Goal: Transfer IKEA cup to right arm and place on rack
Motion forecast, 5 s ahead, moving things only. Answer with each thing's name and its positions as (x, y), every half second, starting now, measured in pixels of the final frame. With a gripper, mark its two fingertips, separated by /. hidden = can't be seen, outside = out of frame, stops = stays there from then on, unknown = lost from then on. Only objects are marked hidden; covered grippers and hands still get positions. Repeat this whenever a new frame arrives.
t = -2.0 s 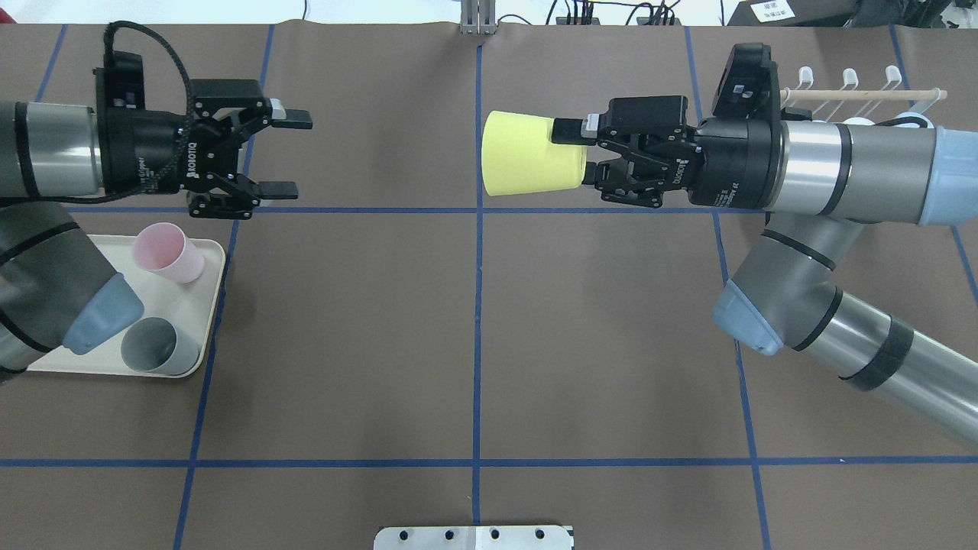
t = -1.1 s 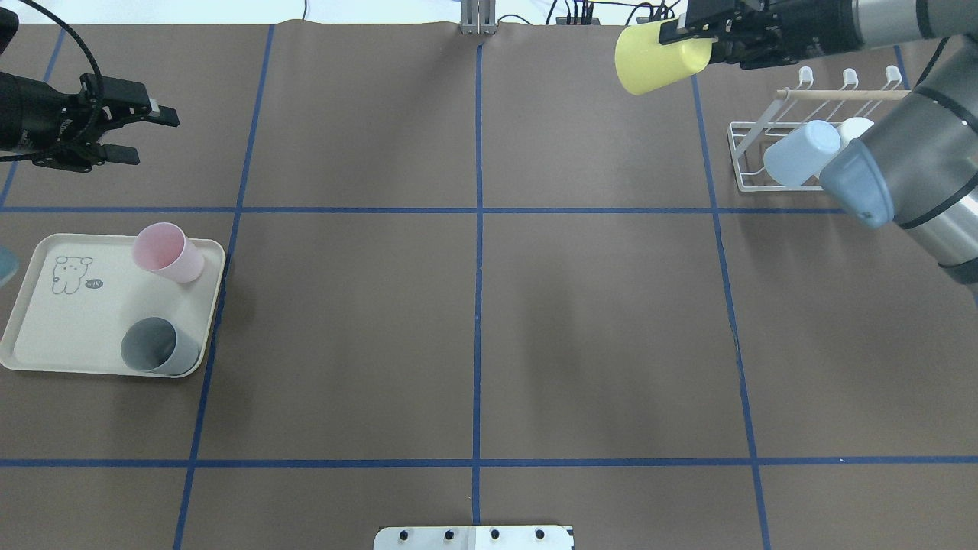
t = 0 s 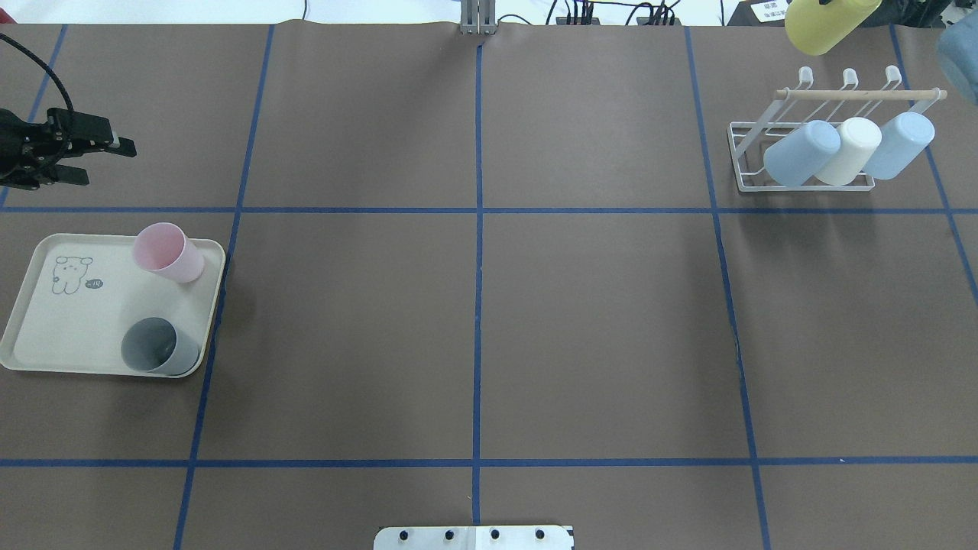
yellow cup: (831, 15) (852, 18) (827, 22) (814, 39) (812, 55) (809, 67) (796, 84) stops
robot's left gripper: (89, 176)/(133, 150) (85, 180)/(129, 154) (81, 181)/(125, 155) (76, 185)/(120, 159) (75, 185)/(119, 159) (75, 186)/(119, 160) (69, 192)/(113, 165) (40, 219)/(89, 195) (27, 290)/(84, 269) (54, 360)/(114, 340) (84, 366)/(144, 348)
robot's right gripper: outside/(864, 0) outside outside/(856, 0) (800, 30)/(839, 30) (800, 44)/(838, 43) (798, 59)/(835, 58) (793, 59)/(834, 57) (788, 50)/(839, 48) (786, 41)/(838, 39) (791, 46)/(844, 44) (793, 48)/(845, 46)

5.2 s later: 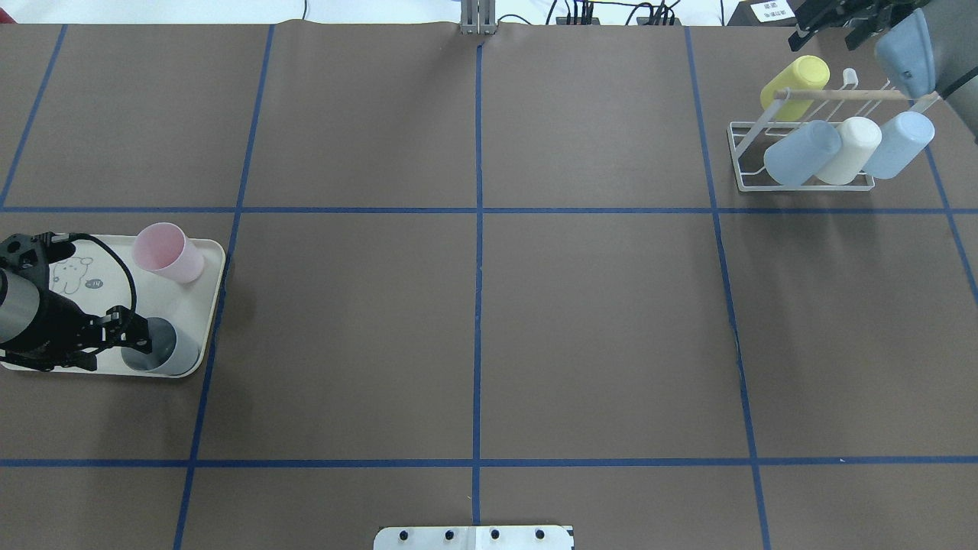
grey cup: (159, 347) (160, 347) (177, 332) (224, 285) (312, 243) (405, 209) (451, 174) (448, 158) (450, 165) (463, 176) (473, 182)
robot's left gripper: (93, 363)/(151, 345) (124, 357)/(141, 351) (135, 347)/(136, 346) (163, 301)/(165, 301) (289, 256)/(290, 255) (399, 228)/(400, 227) (429, 201)/(430, 200) (425, 188)/(425, 185) (428, 204)/(428, 202) (443, 215)/(443, 212) (453, 223)/(453, 220)
robot's right gripper: (793, 48)/(845, 47) (792, 49)/(845, 48) (785, 46)/(837, 45) (730, 53)/(783, 55) (653, 62)/(703, 82) (617, 75)/(655, 108) (579, 92)/(599, 138) (545, 136)/(547, 190) (537, 159)/(530, 213) (532, 153)/(517, 212) (524, 156)/(508, 216)

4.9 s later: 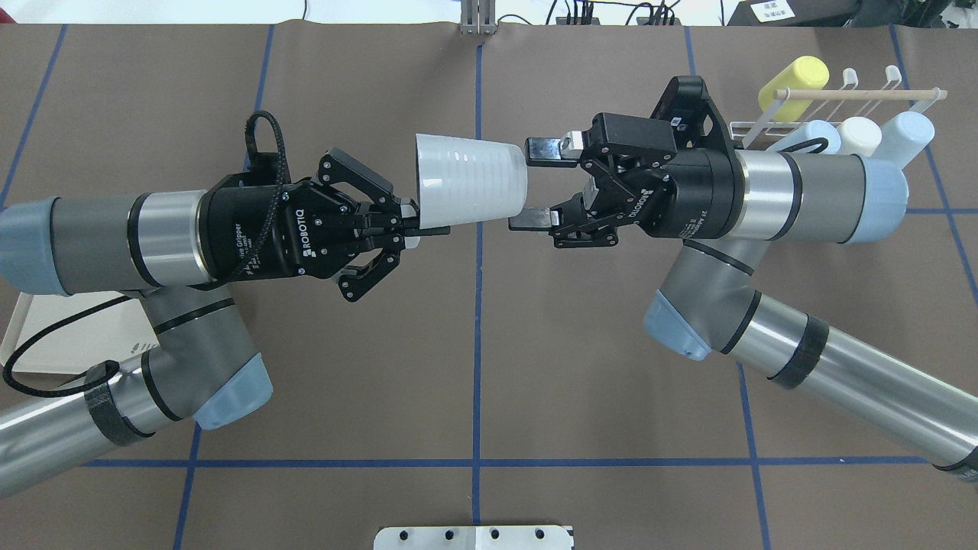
grey cup: (471, 180) (479, 188) (487, 192) (486, 194) (489, 196) (508, 188) (567, 141) (652, 94) (777, 45) (888, 3) (885, 21)
robot's left gripper: (451, 220)/(451, 217) (460, 227)/(459, 224) (467, 232)/(467, 229) (468, 233)/(468, 230) (463, 262)/(458, 195) (431, 245)/(421, 152) (362, 196)/(356, 112) (306, 165)/(324, 101) (234, 142)/(265, 95) (177, 136)/(219, 102) (153, 146)/(196, 115)
robot's right gripper: (526, 155)/(510, 215) (521, 160)/(506, 219) (517, 164)/(503, 219) (511, 169)/(500, 213) (518, 171)/(506, 214) (537, 171)/(523, 214) (593, 123)/(581, 162) (667, 64)/(677, 89) outside outside (896, 5)/(938, 6)

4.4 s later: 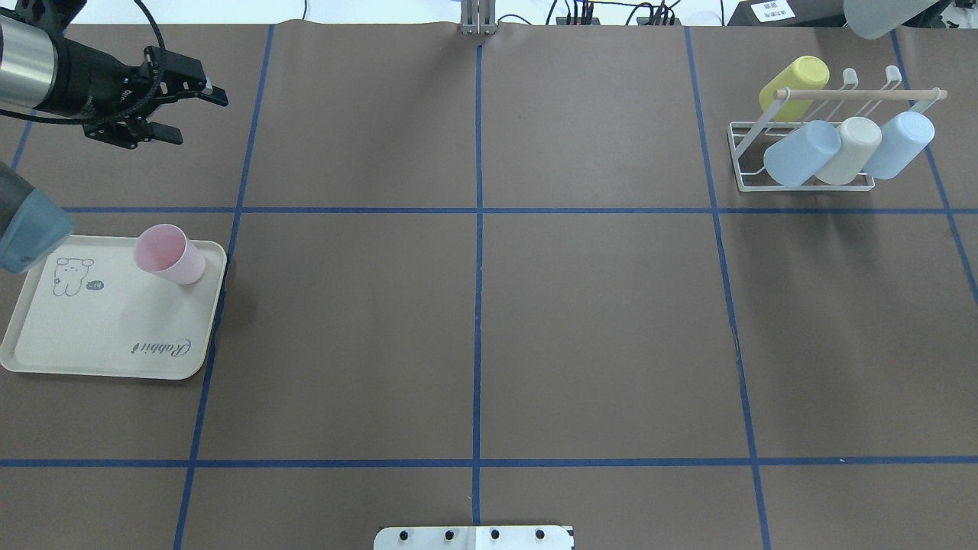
grey cup: (888, 2) (885, 20) (883, 38) (877, 47) (870, 52) (863, 58) (862, 61) (858, 66) (843, 83) (832, 95) (831, 95)
robot's left gripper: (183, 135)/(224, 100) (155, 145)/(198, 114) (141, 148)/(185, 119) (139, 148)/(182, 119) (138, 148)/(182, 119) (137, 150)/(180, 121) (136, 150)/(179, 121) (136, 150)/(180, 120) (134, 152)/(178, 122) (105, 170)/(152, 147) (76, 203)/(128, 186)
robot's right gripper: outside (898, 3)/(940, 4) (874, 24)/(915, 25) (864, 32)/(905, 33) (861, 38)/(901, 38) (852, 47)/(892, 47) (849, 51)/(889, 51) (844, 58)/(883, 58) (836, 59)/(885, 59) (834, 43)/(889, 43) (833, 17)/(887, 20)

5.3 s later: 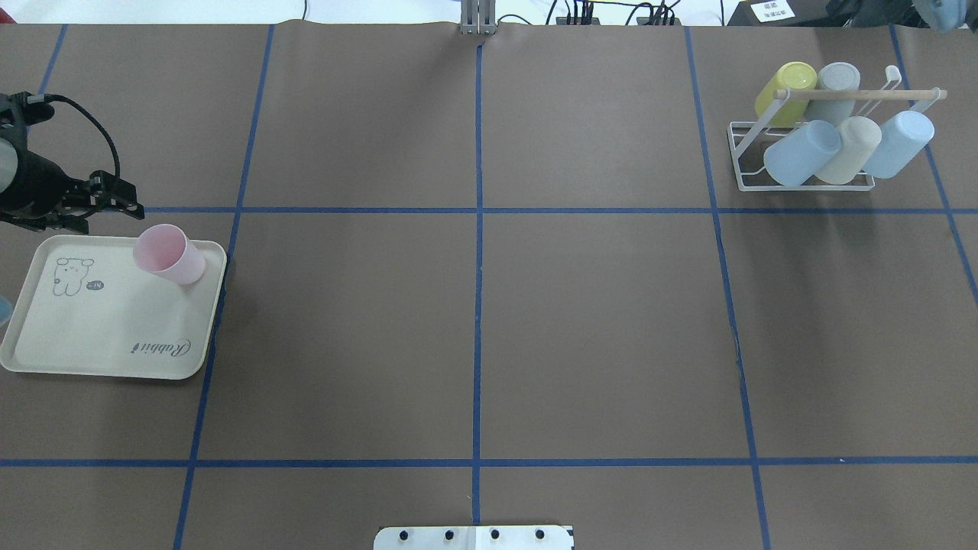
pink cup: (170, 255) (170, 255) (170, 255) (174, 246) (180, 234) (214, 211) (286, 186) (358, 164) (414, 151) (441, 147) (443, 147)
robot's left gripper: (90, 228)/(142, 214) (94, 259)/(148, 252) (107, 261)/(155, 256) (127, 261)/(157, 258) (148, 253)/(149, 253) (181, 215)/(182, 215) (293, 202)/(294, 202) (356, 192)/(357, 191) (385, 186)/(385, 184) (409, 187)/(409, 185) (407, 187)/(407, 185)
robot's right gripper: (831, 16)/(884, 19) (833, 18)/(887, 23) (847, 50)/(903, 57) (821, 74)/(878, 83) (764, 108)/(820, 116) (684, 141)/(742, 149) (599, 156)/(651, 181) (563, 174)/(599, 209) (562, 148)/(567, 199) (521, 143)/(517, 199) (498, 145)/(494, 202)

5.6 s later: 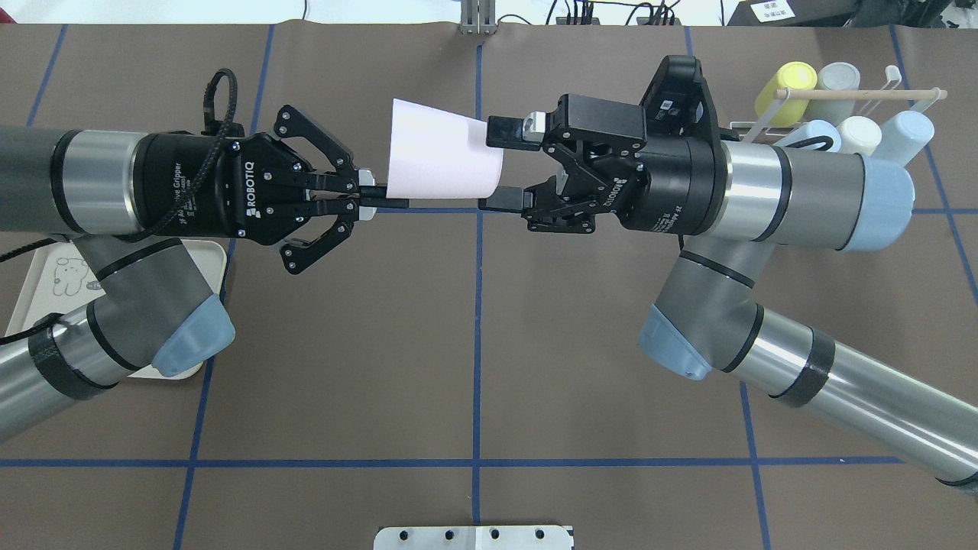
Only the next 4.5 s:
pink cup: (445, 151) (448, 156) (452, 160) (453, 160) (453, 161) (448, 163) (446, 165) (456, 164) (501, 172) (631, 124)
robot's left gripper: (410, 196)/(410, 194) (414, 200)/(414, 198) (418, 207)/(418, 204) (420, 209)/(420, 206) (420, 207)/(420, 204) (422, 211)/(422, 209) (423, 225)/(423, 203) (399, 255)/(396, 151) (347, 226)/(339, 128) (318, 194)/(311, 109)
robot's right gripper: (488, 134)/(480, 194) (482, 141)/(475, 200) (483, 140)/(474, 199) (482, 145)/(473, 202) (486, 155)/(475, 208) (478, 158)/(470, 199) (480, 157)/(472, 197) (488, 156)/(478, 197) (533, 164)/(520, 204) (668, 104)/(662, 144)

